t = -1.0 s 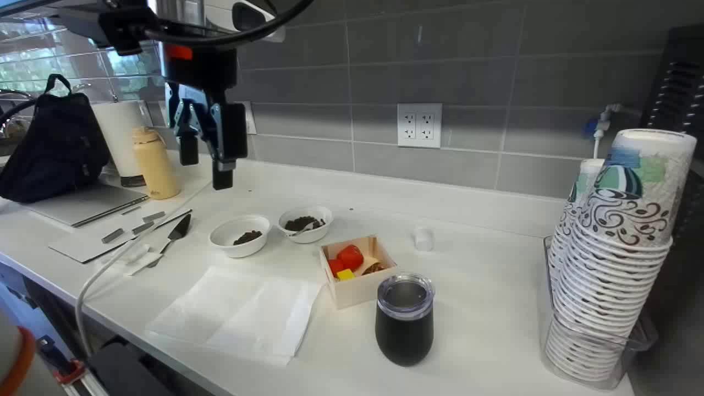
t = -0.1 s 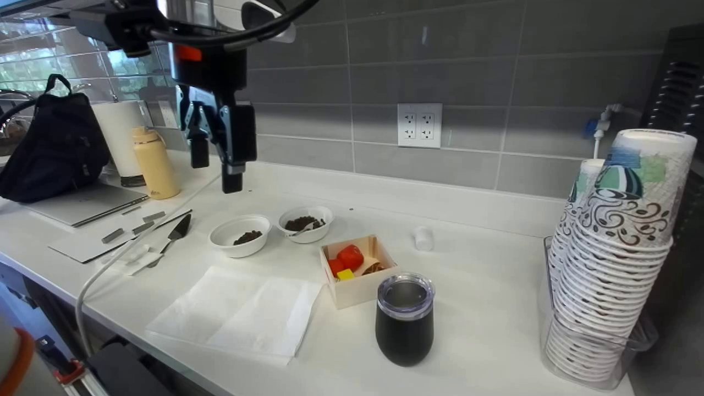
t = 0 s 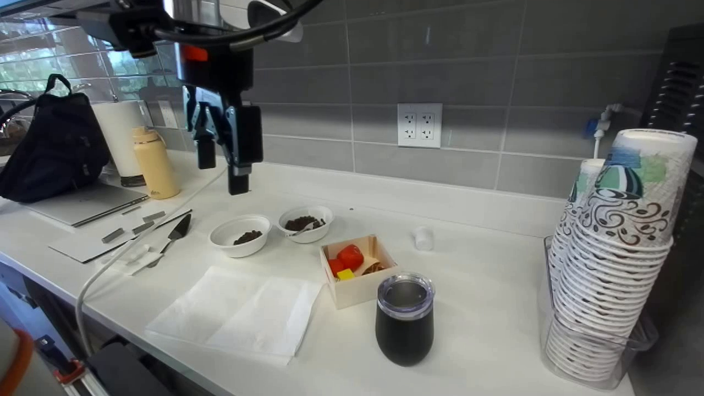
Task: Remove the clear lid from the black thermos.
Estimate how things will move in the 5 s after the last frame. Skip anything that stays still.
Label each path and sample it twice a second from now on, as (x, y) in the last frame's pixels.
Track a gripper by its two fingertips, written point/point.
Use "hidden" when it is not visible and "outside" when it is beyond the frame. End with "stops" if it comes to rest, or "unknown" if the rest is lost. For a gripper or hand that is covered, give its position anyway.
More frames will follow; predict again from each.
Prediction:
gripper: (241, 193)/(210, 171) (313, 211)/(284, 181) (377, 230)/(345, 198) (396, 254)/(361, 221) (417, 280)/(379, 244) (426, 298)/(386, 263) (430, 310)/(391, 273) (429, 313)/(392, 275) (426, 312)/(394, 277) (424, 308)/(394, 274) (426, 299)/(396, 264)

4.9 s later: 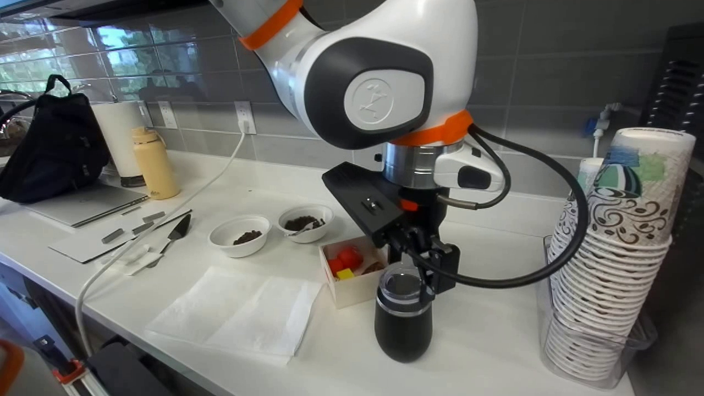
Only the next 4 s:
clear plastic lid: (407, 284) (424, 283) (441, 282) (458, 283) (467, 306) (464, 334) (461, 344) stops
gripper: (426, 300)/(395, 266) (434, 280)/(404, 247) (460, 283)/(430, 246) (477, 303)/(450, 262) (486, 329)/(463, 285) (480, 360)/(461, 314) (486, 365)/(464, 314) (491, 340)/(468, 293) (479, 300)/(450, 260)

